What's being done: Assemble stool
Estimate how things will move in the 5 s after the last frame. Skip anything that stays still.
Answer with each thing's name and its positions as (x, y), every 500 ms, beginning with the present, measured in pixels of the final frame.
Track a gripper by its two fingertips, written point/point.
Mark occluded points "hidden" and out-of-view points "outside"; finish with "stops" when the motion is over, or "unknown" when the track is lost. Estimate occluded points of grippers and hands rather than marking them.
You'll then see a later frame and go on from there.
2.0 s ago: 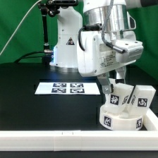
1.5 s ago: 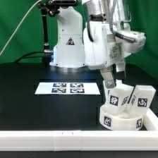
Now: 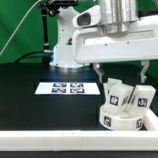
white stool leg: (119, 99) (119, 99) (119, 99) (118, 100) (117, 100) (118, 100) (120, 100) (124, 100) (129, 99) stops
white stool leg: (141, 101) (141, 101) (141, 101) (141, 101) (140, 101) (140, 99) (138, 96) (132, 95) (126, 93) (123, 92) (123, 92)
white stool leg: (113, 93) (113, 93) (113, 93) (112, 93) (111, 93) (109, 94) (107, 95) (107, 96) (106, 98) stops
gripper: (108, 83)/(138, 82) (107, 85)/(137, 81) (105, 90)/(128, 85) (106, 91)/(123, 86) (109, 90)/(119, 88) (108, 90)/(122, 89) (114, 89)/(129, 90) (126, 89)/(139, 90) (131, 88)/(139, 91) (133, 88)/(136, 91) (131, 85)/(139, 90)

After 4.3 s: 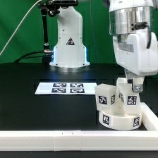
gripper: (133, 88)/(138, 91) (132, 87)/(138, 93) (130, 78)/(142, 81) (124, 78)/(149, 79) (121, 78)/(152, 78) (118, 80)/(148, 78) (118, 80)/(144, 77) (124, 80)/(140, 77) (130, 87)/(135, 82) (129, 96)/(134, 89) (130, 96)/(133, 91)

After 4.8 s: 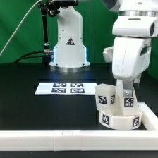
round white stool seat: (120, 117) (118, 118) (117, 118) (118, 118) (119, 118) (120, 118) (121, 118) stops
white stool leg: (128, 100) (126, 101) (125, 101) (128, 101) (131, 101) (132, 101) (135, 102) (136, 102) (139, 102) stops
white stool leg: (123, 92) (124, 93) (124, 93) (124, 93) (124, 93) (125, 93) (126, 93) (125, 93) (121, 93) (119, 93) (119, 93)
white stool leg: (106, 98) (103, 98) (102, 98) (102, 98) (104, 98) (105, 98) (106, 98) (107, 99) (109, 101) stops
gripper: (129, 96)/(134, 91) (129, 95)/(133, 92) (124, 95)/(134, 93) (122, 94)/(138, 94) (124, 93)/(140, 94) (125, 92)/(140, 95) (127, 93)/(137, 96) (134, 93)/(137, 97) (137, 92)/(133, 96) (141, 93)/(135, 96) (147, 81)/(139, 86)

